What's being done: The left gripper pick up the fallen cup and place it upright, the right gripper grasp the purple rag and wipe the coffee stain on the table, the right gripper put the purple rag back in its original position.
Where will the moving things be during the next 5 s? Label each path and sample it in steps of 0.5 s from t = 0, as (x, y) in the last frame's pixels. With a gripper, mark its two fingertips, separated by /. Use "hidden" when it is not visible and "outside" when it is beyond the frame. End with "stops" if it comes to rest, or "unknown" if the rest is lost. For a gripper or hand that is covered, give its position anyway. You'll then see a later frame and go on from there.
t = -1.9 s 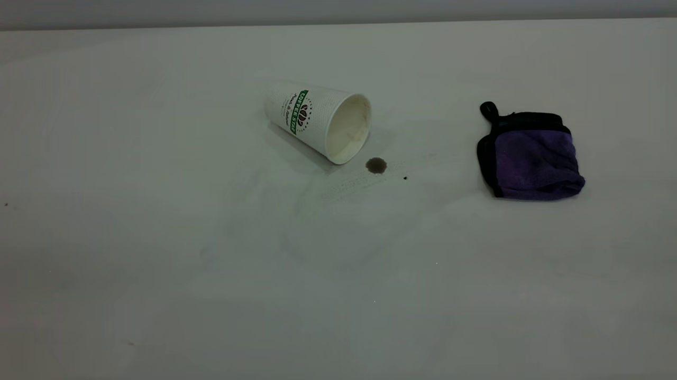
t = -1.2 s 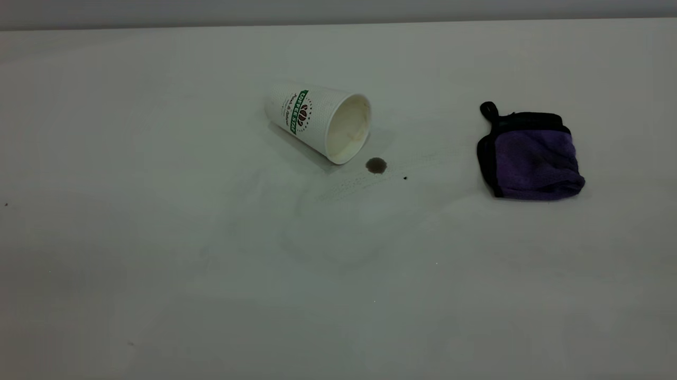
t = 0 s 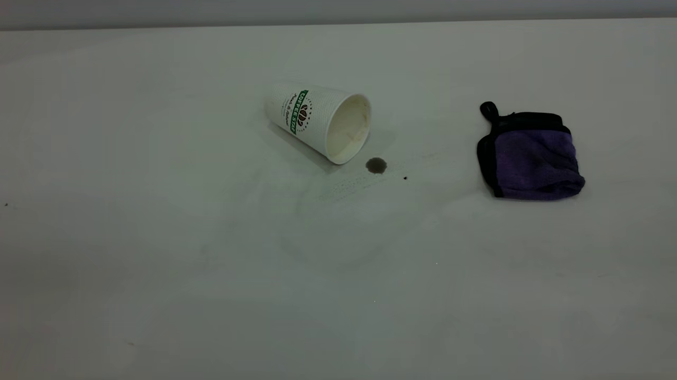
white paper coffee cup: (319, 122) (319, 122) (319, 122) (319, 122) (319, 122) (319, 122) (319, 122) (318, 122) (310, 124) (303, 115) (269, 95)
robot's left gripper: outside outside outside outside (220, 48)/(258, 73) (299, 51)/(335, 77) (315, 71)/(349, 97) (316, 81)/(348, 106) (296, 97)/(326, 122) (277, 96)/(279, 98) (236, 78)/(237, 79)

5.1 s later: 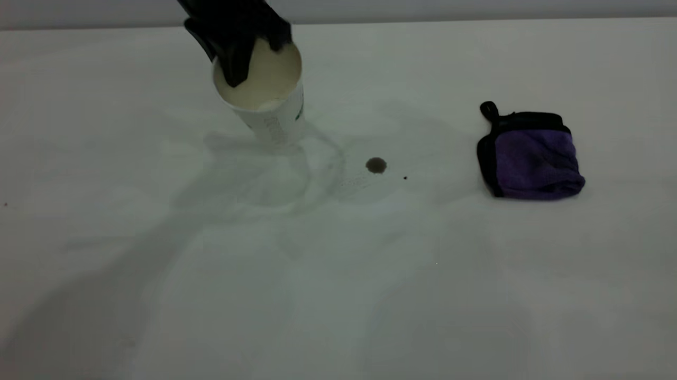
white paper coffee cup: (263, 92) (251, 99) (270, 103) stops
robot's left gripper: (233, 80)/(234, 80) (222, 97)/(223, 97) (241, 102)/(242, 102) (236, 104)/(249, 106) (242, 62)/(261, 64) (246, 43)/(266, 45) outside outside outside outside outside

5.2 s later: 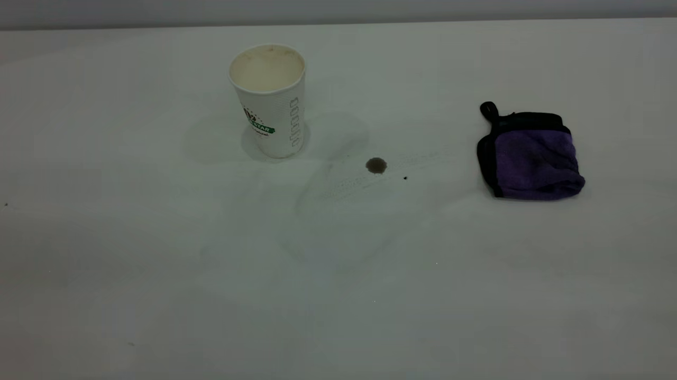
purple rag with black trim: (530, 155) (530, 155) (530, 155) (530, 155) (530, 155) (530, 155) (528, 156) (522, 157) (449, 157) (406, 160) (390, 167)
robot's right gripper: outside outside outside outside (629, 143)/outside (541, 141)/(584, 134) (529, 154)/(566, 144) (524, 159)/(531, 157) (449, 155)/(453, 153) (410, 154)/(415, 152) (398, 156)/(403, 154)

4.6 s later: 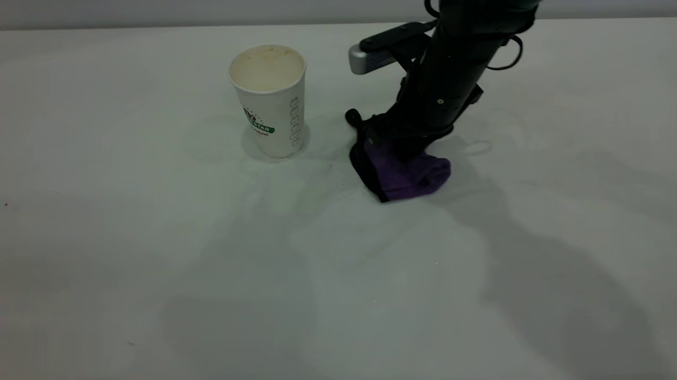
purple rag with black trim: (397, 160) (386, 170) (340, 224) (383, 196) (439, 161) (481, 156) (524, 151) (537, 149) stops
robot's right gripper: (403, 152)/(408, 150) (391, 160)/(395, 158) (340, 207)/(345, 204) (353, 197)/(357, 194) (466, 149)/(471, 147) (544, 149)/(557, 147) (526, 130)/(561, 123) outside outside outside outside

